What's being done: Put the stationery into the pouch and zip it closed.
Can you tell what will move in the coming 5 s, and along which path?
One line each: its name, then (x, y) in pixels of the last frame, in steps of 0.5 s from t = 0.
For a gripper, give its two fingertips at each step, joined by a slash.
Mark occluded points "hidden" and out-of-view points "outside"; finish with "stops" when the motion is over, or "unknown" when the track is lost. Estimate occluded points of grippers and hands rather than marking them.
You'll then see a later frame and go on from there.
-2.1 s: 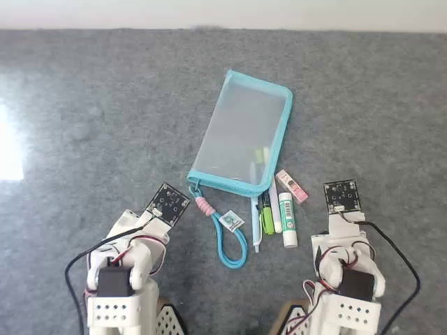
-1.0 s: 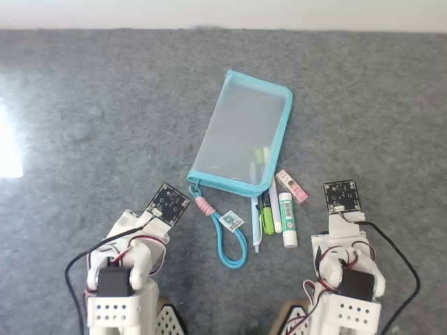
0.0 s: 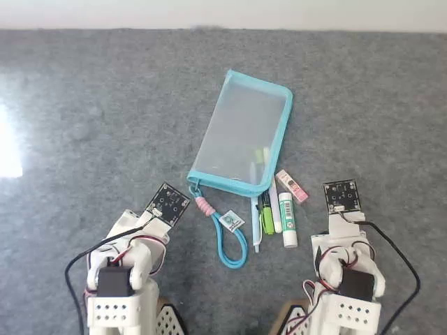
left gripper: (144, 233)/(148, 236) (144, 233)/(148, 236) (144, 233)/(148, 236) (144, 233)/(148, 236) (144, 233)/(148, 236) (144, 233)/(148, 236) (144, 233)/(148, 236) (132, 230)/(136, 232) (103, 227)/(108, 228) (76, 232)/(82, 232) (78, 230)/(84, 230)
right gripper: (331, 236)/(337, 235) (331, 236)/(337, 235) (331, 236)/(337, 235) (331, 236)/(337, 235) (331, 236)/(337, 235) (330, 235)/(335, 234) (315, 222)/(320, 219) (268, 203)/(274, 198) (215, 201)/(226, 191) (201, 214)/(217, 198) (208, 216)/(219, 205)

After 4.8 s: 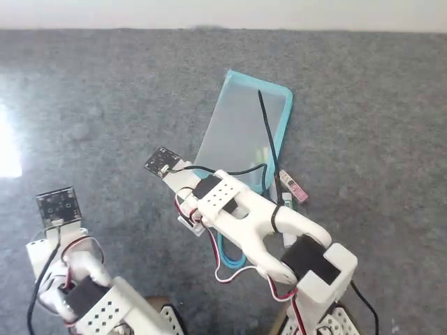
blue mesh zipper pouch: (242, 134) (243, 133) (248, 132) (254, 129) (261, 131) (264, 137) (262, 138) (263, 139) (258, 141) (258, 142) (251, 140)
left gripper: (78, 230)/(84, 230) (78, 230)/(84, 230) (94, 218)/(102, 218) (113, 187)/(142, 191) (136, 160)/(177, 169) (159, 151)/(201, 164) (174, 157)/(218, 173) (181, 157)/(225, 175) (190, 161)/(232, 182) (187, 158)/(229, 182) (190, 161)/(211, 173)
right gripper: (205, 218)/(221, 202) (212, 213)/(217, 208) (225, 195)/(230, 191) (236, 182)/(241, 178) (245, 176)/(250, 171) (247, 178)/(252, 174) (246, 179)/(251, 175) (247, 183)/(252, 178) (239, 186)/(244, 182) (235, 191)/(240, 187) (230, 196)/(235, 191)

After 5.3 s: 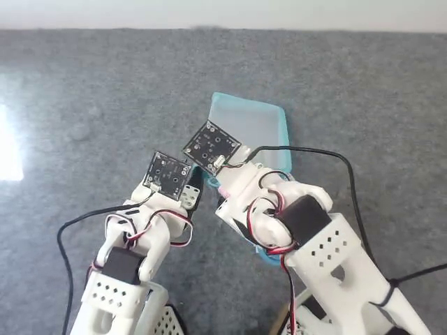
blue mesh zipper pouch: (245, 138) (235, 138) (219, 135) (206, 133) (205, 133) (202, 133) (200, 133) (189, 131) (175, 129) stops
left gripper: (193, 165)/(199, 167) (179, 160)/(184, 162) (164, 157)/(169, 159) (151, 155)/(156, 156) (150, 155)/(155, 156) (146, 155)/(152, 156) (143, 156)/(149, 156) (134, 156)/(140, 157) (122, 156)/(129, 157) stops
right gripper: (227, 198)/(232, 194) (254, 181)/(259, 177) (264, 176)/(269, 172) (272, 168)/(277, 164) (276, 166)/(281, 162) (274, 172)/(279, 168) (273, 183)/(299, 161) (275, 190)/(310, 164) (279, 193)/(306, 178) (290, 189)/(314, 177) (286, 188)/(310, 175)

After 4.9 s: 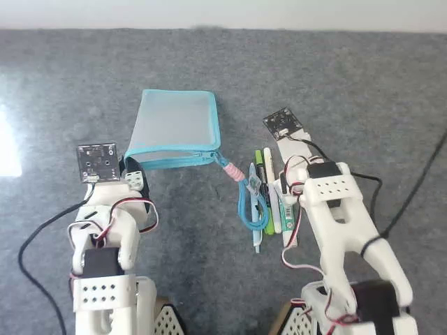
blue mesh zipper pouch: (175, 129) (175, 129) (187, 126) (201, 124) (211, 124) (209, 123) (197, 118) (198, 121) stops
pink eraser: hidden hidden (285, 176) (269, 185) (247, 198) hidden hidden hidden (233, 188) stops
left gripper: (122, 156)/(129, 157) (122, 156)/(129, 157) (141, 156)/(147, 155) (166, 156)/(171, 157) (182, 158)/(187, 160) (186, 161)/(191, 163) (196, 166)/(200, 168) (187, 164)/(192, 166) (179, 162)/(184, 163) stops
right gripper: (286, 186)/(311, 172) (289, 195)/(308, 184) (285, 186)/(296, 179) (264, 189)/(273, 181) (239, 194)/(246, 185) (232, 162)/(241, 155) (231, 149)/(243, 141) (242, 155)/(258, 146) (254, 162)/(273, 151) (255, 165)/(271, 158) (256, 159)/(261, 156)

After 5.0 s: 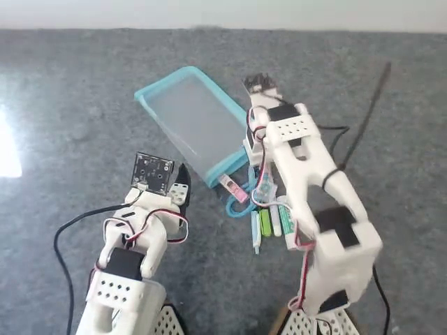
blue mesh zipper pouch: (197, 124) (197, 119) (200, 129) (203, 140) (204, 131) (203, 131) (203, 131) (199, 132) (189, 136) (179, 140) (174, 138)
pink eraser: (233, 188) (217, 193) stops
left gripper: (177, 162)/(183, 163) (155, 157)/(185, 164) (149, 155)/(186, 166) (142, 154)/(188, 168) (128, 154)/(179, 167) (126, 153)/(179, 167) (132, 153)/(182, 167) (135, 154)/(176, 166) (135, 156)/(159, 163) (135, 158)/(141, 159) (131, 159)/(136, 160)
right gripper: (256, 159)/(261, 156) (245, 142)/(251, 140) (242, 150)/(247, 147) (238, 158)/(244, 154) (243, 141)/(249, 137) (239, 141)/(245, 138) (239, 141)/(245, 138) (238, 147)/(244, 142) (233, 160)/(240, 153) (228, 172)/(237, 164) (259, 198)/(278, 185)

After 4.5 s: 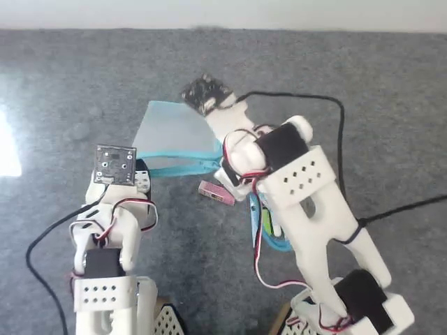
blue mesh zipper pouch: (179, 140) (174, 138) (170, 137) (170, 137) (170, 137) (170, 137) (171, 137) (172, 137) (173, 134) (174, 131) (178, 130)
green and white glue stick: hidden hidden (290, 223) (295, 225) (301, 180) (300, 184) (301, 183) (305, 171) (261, 171) (217, 172) (201, 165)
left gripper: (135, 158)/(141, 159) (131, 159)/(136, 160) (128, 160)/(133, 160) (128, 160)/(133, 160) (128, 160)/(133, 160) (128, 160)/(133, 160) (128, 160)/(134, 160) (131, 161)/(136, 161) (138, 162)/(143, 162) (145, 163)/(150, 164) (152, 164)/(157, 165)
right gripper: (228, 172)/(237, 164) (259, 198)/(278, 185) (282, 217)/(305, 203) (288, 225)/(302, 219) (295, 185)/(309, 179) (294, 188)/(307, 181) (295, 188)/(309, 181) (299, 176)/(312, 170) (256, 177)/(268, 169) (214, 178)/(223, 168) (198, 171)/(207, 161)

